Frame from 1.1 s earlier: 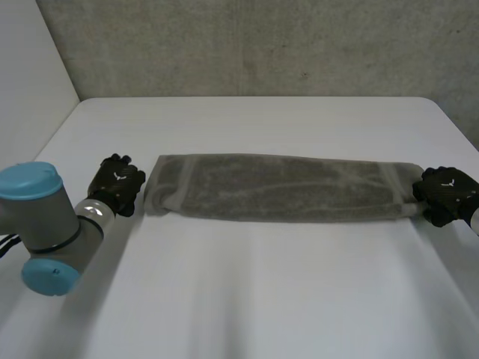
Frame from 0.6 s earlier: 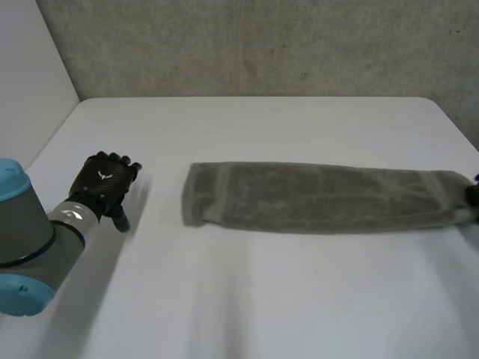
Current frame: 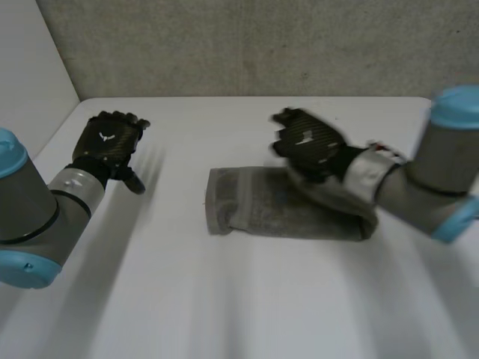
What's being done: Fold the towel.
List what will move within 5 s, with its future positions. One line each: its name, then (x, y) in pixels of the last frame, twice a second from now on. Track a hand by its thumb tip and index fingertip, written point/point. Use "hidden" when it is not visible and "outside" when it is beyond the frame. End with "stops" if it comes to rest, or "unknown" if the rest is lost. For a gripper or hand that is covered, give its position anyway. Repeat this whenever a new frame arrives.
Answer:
grey towel: (290, 200) (277, 198) (271, 196) (273, 197) (281, 202) (297, 205) (313, 209) (323, 211) (323, 211) (305, 212) (275, 214)
left robot hand: (141, 191)/(147, 123) (142, 184)/(147, 116) (163, 189)/(168, 123) (214, 214)/(221, 150) (213, 215)/(216, 152) (204, 203)/(206, 138) (196, 192)/(196, 124) (196, 185)/(195, 115) (201, 189)/(200, 118) stops
right robot hand: (292, 166)/(275, 150) (245, 188)/(212, 155) (249, 211)/(215, 168) (332, 237)/(319, 194) (339, 229)/(337, 207) (332, 227)/(321, 189) (324, 225)/(305, 172) (358, 232)/(339, 174) (397, 237)/(391, 205) (341, 229)/(335, 211) (246, 217)/(233, 200)

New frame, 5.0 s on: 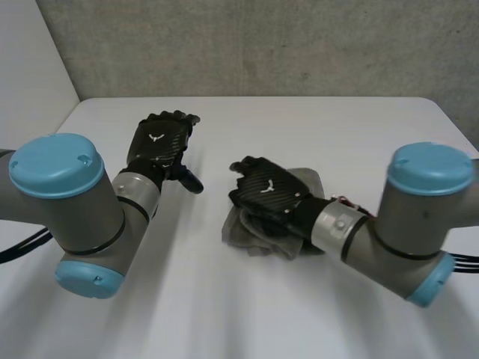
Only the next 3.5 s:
grey towel: (275, 214) (276, 211) (288, 214) (329, 215) (344, 221) (341, 220) (318, 221) (301, 226)
left robot hand: (200, 190)/(198, 119) (197, 186)/(195, 115) (197, 184)/(195, 112) (226, 209)/(232, 135) (285, 281)/(310, 210) (306, 316)/(338, 245) (263, 250)/(283, 176) (210, 197)/(215, 122)
right robot hand: (246, 217)/(233, 200) (252, 216)/(236, 197) (323, 197)/(309, 178) (405, 219)/(396, 199) (422, 239)/(414, 220) (416, 232)/(409, 212) (351, 207)/(341, 187) (290, 207)/(275, 188)

